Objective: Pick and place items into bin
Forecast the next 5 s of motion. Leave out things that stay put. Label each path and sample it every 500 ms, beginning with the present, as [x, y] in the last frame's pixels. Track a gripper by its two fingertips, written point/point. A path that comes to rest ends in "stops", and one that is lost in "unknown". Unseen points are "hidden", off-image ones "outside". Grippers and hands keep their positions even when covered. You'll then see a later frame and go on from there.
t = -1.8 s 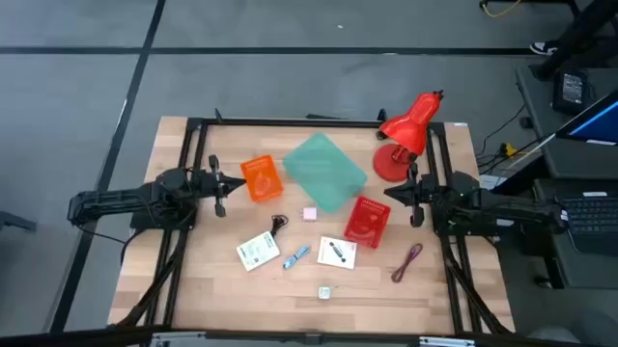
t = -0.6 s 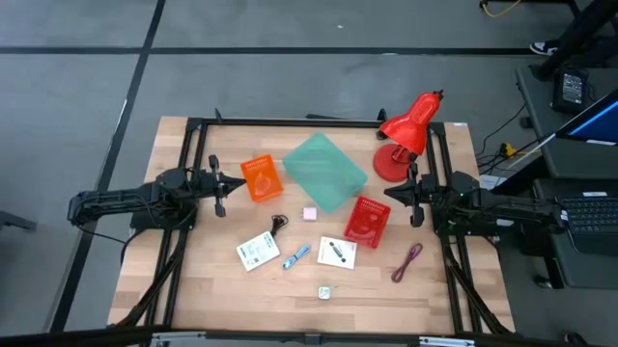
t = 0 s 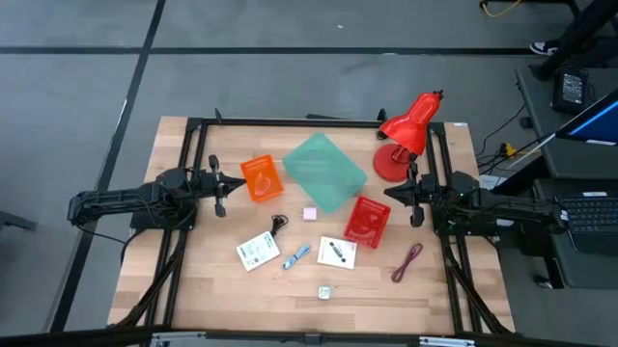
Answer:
robot's left gripper: [247, 182]/[247, 182] [247, 182]/[247, 182] [247, 182]/[247, 182] [247, 182]/[247, 182] [247, 182]/[247, 182] [247, 182]/[247, 182] [246, 181]/[246, 181] [247, 184]/[247, 184] [246, 184]/[246, 184] [253, 189]/[253, 189] [263, 204]/[263, 204]
robot's right gripper: [384, 191]/[384, 191] [384, 191]/[384, 191] [384, 191]/[384, 191] [384, 191]/[384, 191] [384, 191]/[384, 191] [384, 191]/[384, 191] [384, 191]/[384, 191] [385, 190]/[385, 190] [385, 190]/[385, 190] [376, 203]/[376, 203] [374, 221]/[374, 221]

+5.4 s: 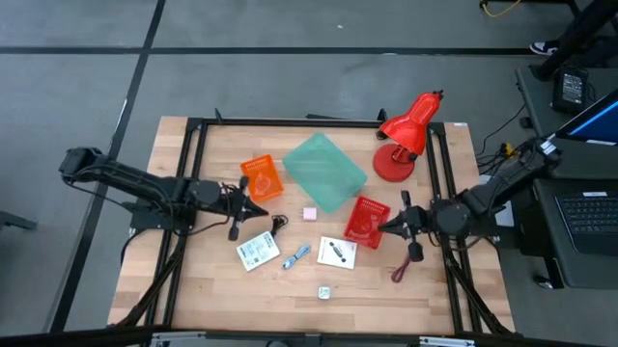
robot's right gripper: [378, 230]/[378, 230] [384, 240]/[384, 240] [395, 258]/[395, 258] [401, 264]/[402, 258] [409, 269]/[409, 257] [410, 270]/[409, 259] [406, 268]/[405, 257] [408, 271]/[406, 260] [407, 268]/[407, 268] [400, 274]/[400, 273] [389, 274]/[389, 274]

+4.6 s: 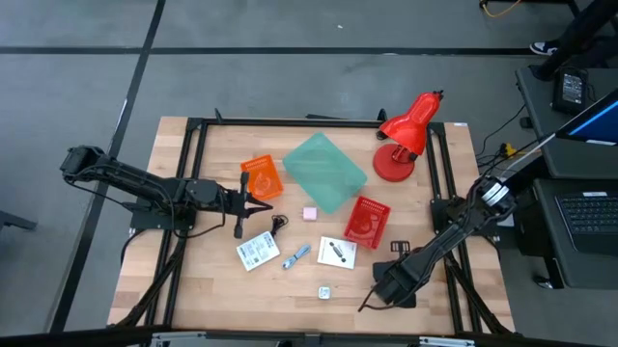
maroon coiled cable: hidden hidden [374, 262] [365, 254] [355, 246] [350, 235] [344, 224] [338, 205] [334, 184] [328, 177] [323, 176]
robot's right gripper: [398, 276]/[398, 276] [385, 270]/[385, 270] [368, 258]/[368, 258] [359, 257]/[359, 257] [354, 247]/[354, 247] [349, 232]/[349, 232] [347, 227]/[347, 227] [334, 201]/[334, 201] [333, 182]/[333, 182] [325, 177]/[325, 177] [325, 172]/[325, 172]

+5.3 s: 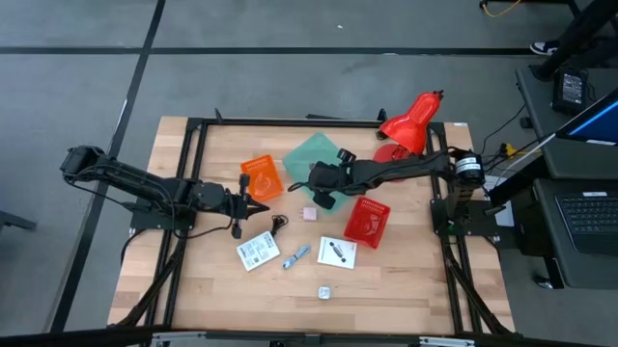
robot's left gripper: [269, 209]/[269, 209] [269, 209]/[269, 209] [269, 209]/[269, 209] [269, 209]/[269, 209] [267, 214]/[267, 214] [266, 220]/[266, 220] [267, 214]/[265, 224] [267, 210]/[265, 227] [250, 218]/[250, 233] [242, 225]/[244, 237] [243, 233]/[245, 244]
robot's right gripper: [326, 175]/[326, 175] [327, 177]/[328, 175] [326, 177]/[328, 174] [325, 179]/[328, 173] [320, 192]/[320, 192] [325, 202]/[325, 202] stops

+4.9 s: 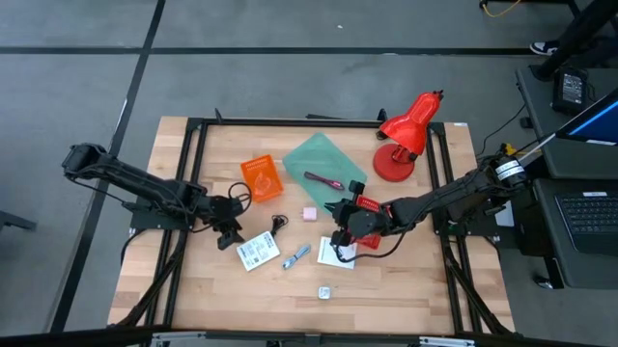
white printed booklet: [258, 251] [258, 251] [258, 251] [258, 251] [258, 251] [257, 258] [260, 254] [271, 232] [278, 193] [271, 178] [262, 174]
robot's left gripper: [242, 231]/[244, 242] [242, 235]/[244, 245] [241, 238]/[243, 248] [245, 245]/[246, 256] [246, 246]/[246, 255] [245, 253]/[245, 255] [247, 251]/[247, 252] [258, 232]/[258, 233] [266, 195]/[267, 196] [262, 184]/[263, 185] [254, 184]/[255, 184]

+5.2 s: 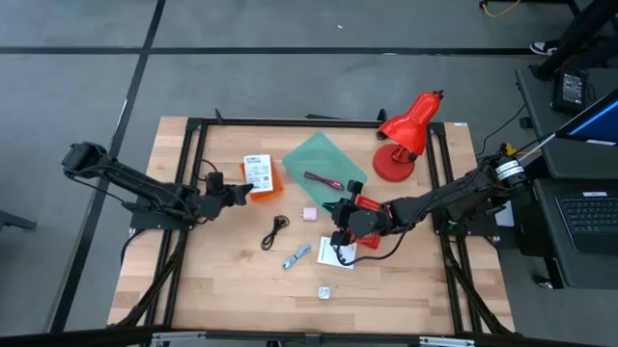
robot's left gripper: [252, 185]/[252, 185] [250, 187]/[251, 187] [251, 187]/[254, 186] [254, 184]/[257, 184] [255, 185]/[258, 186] [252, 191]/[256, 192] [257, 189]/[259, 191] [264, 197]/[265, 201] [267, 194]/[268, 201] [265, 199]/[266, 209] [272, 196]/[272, 206]
robot's right gripper: [324, 204]/[324, 204] [324, 204]/[324, 204] [324, 204]/[324, 204] [324, 204]/[324, 204] [324, 204]/[324, 204] [324, 204]/[324, 204] [324, 204]/[324, 204] [324, 204]/[324, 204] [321, 203]/[321, 203] [324, 203]/[324, 203] [324, 192]/[324, 192]

